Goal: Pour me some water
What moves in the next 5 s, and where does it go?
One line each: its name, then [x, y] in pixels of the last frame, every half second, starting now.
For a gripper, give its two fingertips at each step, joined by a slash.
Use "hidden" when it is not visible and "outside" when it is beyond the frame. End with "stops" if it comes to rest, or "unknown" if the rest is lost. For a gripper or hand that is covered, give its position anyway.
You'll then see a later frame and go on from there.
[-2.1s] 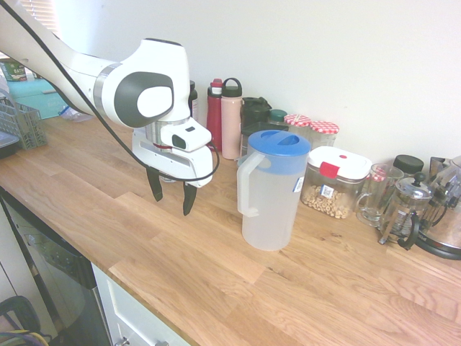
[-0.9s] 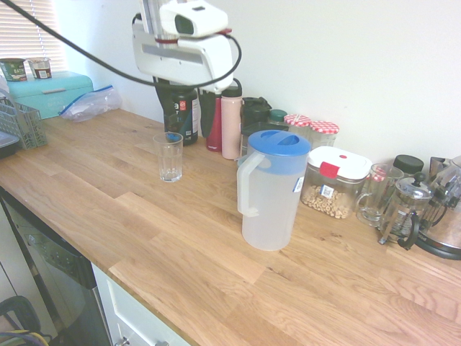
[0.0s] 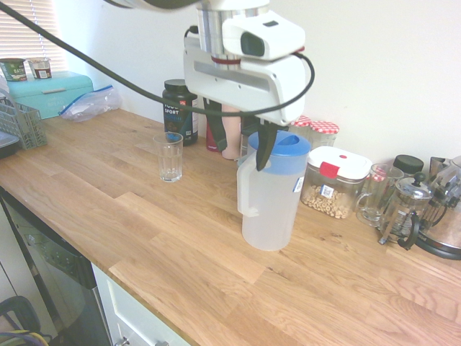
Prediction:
translucent pitcher with blue lid: [272, 190] [272, 190] [272, 190] [272, 190] [272, 189] [268, 187] [259, 169] [234, 147] [207, 130] [188, 129] [188, 138]
gripper: [261, 166]/[226, 149] [268, 189]/[234, 171] [268, 194]/[235, 176] [261, 192]/[241, 182] [252, 187]/[247, 185] [251, 185]/[247, 184] [248, 160]/[244, 159] [228, 132]/[224, 132] [203, 108]/[198, 108] [183, 99]/[179, 99] [186, 109]/[183, 110]

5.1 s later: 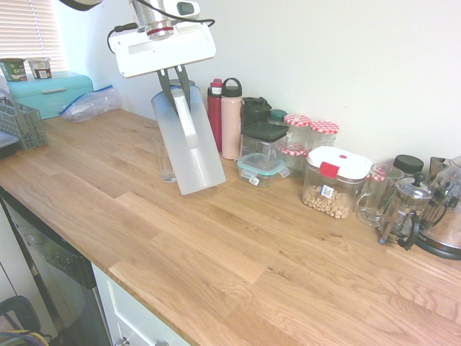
translucent pitcher with blue lid: [189, 140] [184, 143] [188, 146] [190, 150] [190, 150] [196, 141] [220, 136] [258, 149] [272, 168] [276, 176] [272, 181]
gripper: [185, 109]/[182, 109] [179, 110]/[176, 111] [181, 111]/[177, 112] [182, 114]/[179, 115] [181, 114]/[178, 115] [186, 112]/[183, 113] [208, 102]/[205, 103] [258, 130]/[254, 130] [263, 159]/[260, 158] [264, 168]/[260, 166] [258, 173]/[255, 172]

